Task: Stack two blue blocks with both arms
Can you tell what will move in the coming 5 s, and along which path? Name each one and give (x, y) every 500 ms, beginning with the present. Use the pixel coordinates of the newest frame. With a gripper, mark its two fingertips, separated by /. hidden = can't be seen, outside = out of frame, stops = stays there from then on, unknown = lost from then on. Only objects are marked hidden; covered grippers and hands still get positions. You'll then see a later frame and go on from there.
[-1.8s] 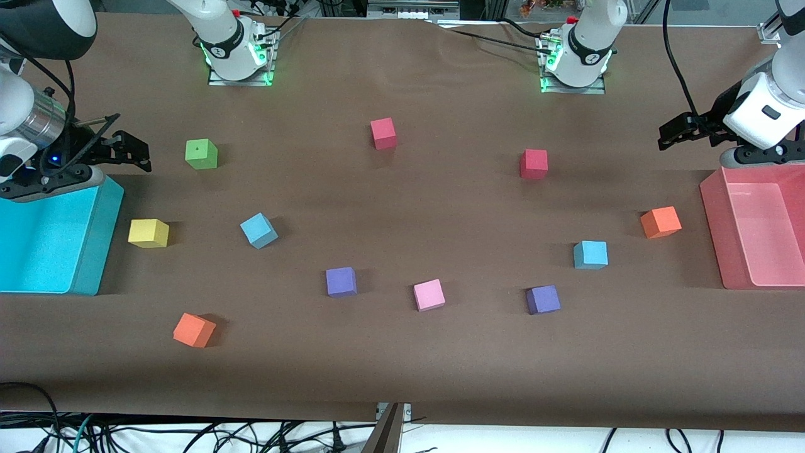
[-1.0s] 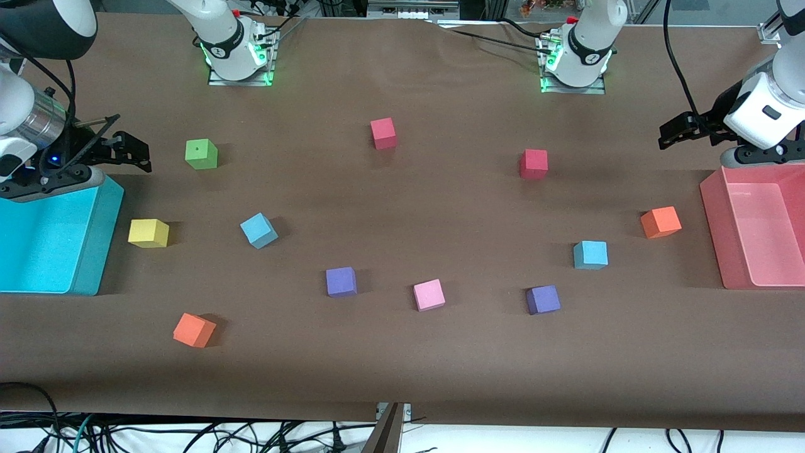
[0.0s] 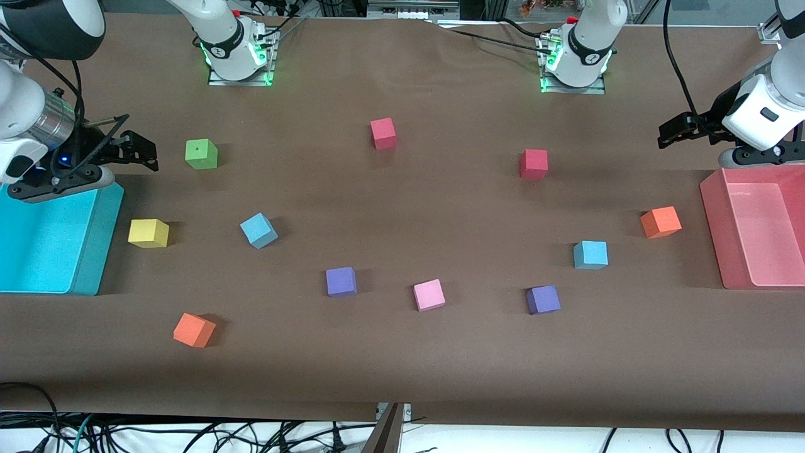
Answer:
light blue block: (259, 230) (259, 230) (259, 230) (259, 230) (259, 230) (259, 230) (260, 230) (281, 222) (347, 194) (386, 190) (396, 210)
robot's left gripper: (661, 144)/(707, 140) (661, 144)/(708, 140) (661, 144)/(708, 140) (661, 144)/(708, 139) (661, 144)/(708, 139) (661, 144)/(708, 139) (661, 144)/(708, 139) (661, 144)/(708, 139) (661, 144)/(708, 139) (660, 156)/(706, 152) (646, 180)/(689, 176)
robot's right gripper: (107, 179)/(155, 168) (114, 177)/(160, 165) (173, 200)/(213, 184) (216, 224)/(249, 204) (230, 234)/(260, 215) (237, 237)/(265, 218) (247, 237)/(264, 225) (259, 227)/(279, 218) (330, 194)/(352, 190) (378, 195)/(397, 193) (387, 214)/(406, 213)

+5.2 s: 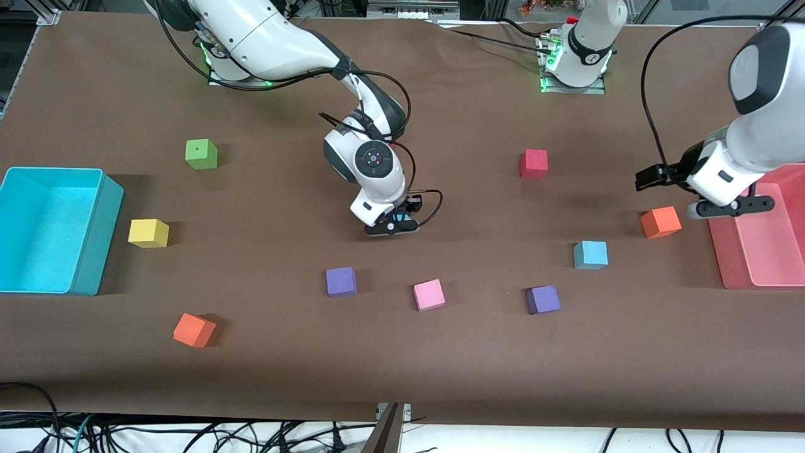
light blue block: (590, 254) (590, 254) (590, 254) (590, 254) (590, 254) (590, 254) (590, 254) (588, 254) (586, 254) (587, 253) (565, 242)
robot's left gripper: (637, 187)/(679, 183) (621, 195)/(660, 192) (597, 218)/(633, 217) (579, 238)/(613, 239) (577, 246)/(611, 249) (575, 245)/(608, 249) (574, 247)/(607, 251) (574, 248)/(605, 252) (573, 250)/(603, 254) (577, 252)/(597, 255) (577, 233)/(599, 237)
robot's right gripper: (388, 216)/(407, 214) (382, 217)/(414, 214) (376, 209)/(412, 206) (341, 187)/(380, 175) (327, 167)/(359, 143) (326, 181)/(347, 152) (339, 207)/(355, 176) (357, 218)/(370, 188) (364, 219)/(376, 189) (372, 221)/(384, 191) (374, 221)/(386, 191)

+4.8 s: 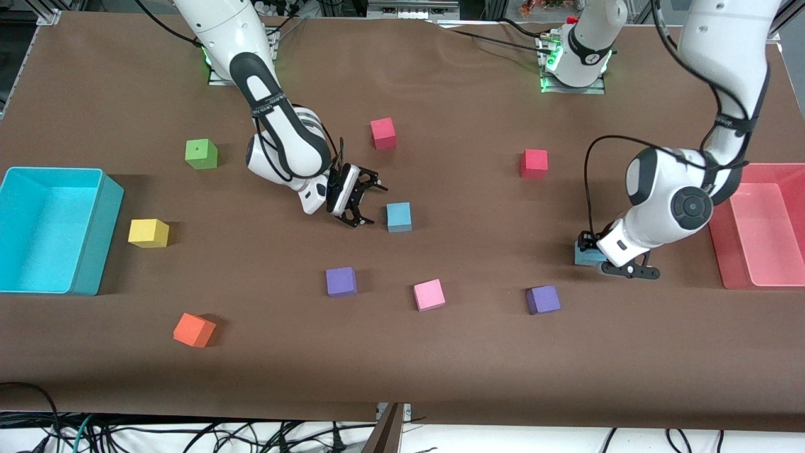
light blue block: (590, 252) (518, 222) (450, 201) (411, 208) hidden hidden hidden hidden (398, 204) stops
robot's left gripper: (582, 248)/(602, 250) (520, 205)/(543, 207) (439, 194)/(460, 191) (401, 204)/(421, 199) (390, 202)/(410, 196) (388, 206)/(407, 200) (380, 208)/(412, 199) (400, 208)/(434, 196) (493, 190)/(534, 183) (632, 159)/(680, 162) (637, 144)/(685, 146)
robot's right gripper: (374, 220)/(386, 191) (374, 221)/(386, 191) (374, 221)/(386, 191) (374, 221)/(386, 191) (374, 221)/(386, 191) (374, 221)/(386, 191) (374, 221)/(386, 191) (374, 221)/(386, 192) (367, 213)/(380, 183) (350, 204)/(361, 173) (305, 196)/(318, 165)

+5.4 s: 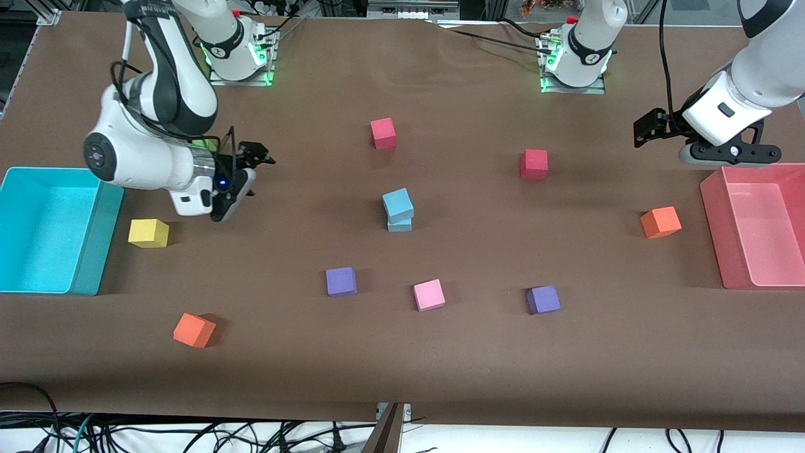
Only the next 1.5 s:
robot's left gripper: (637, 143)/(684, 146) (641, 140)/(690, 142) (645, 137)/(694, 140) (665, 136)/(712, 140)
robot's right gripper: (253, 192)/(272, 163) (170, 195)/(211, 181) (104, 183)/(152, 177) (76, 170)/(126, 167)

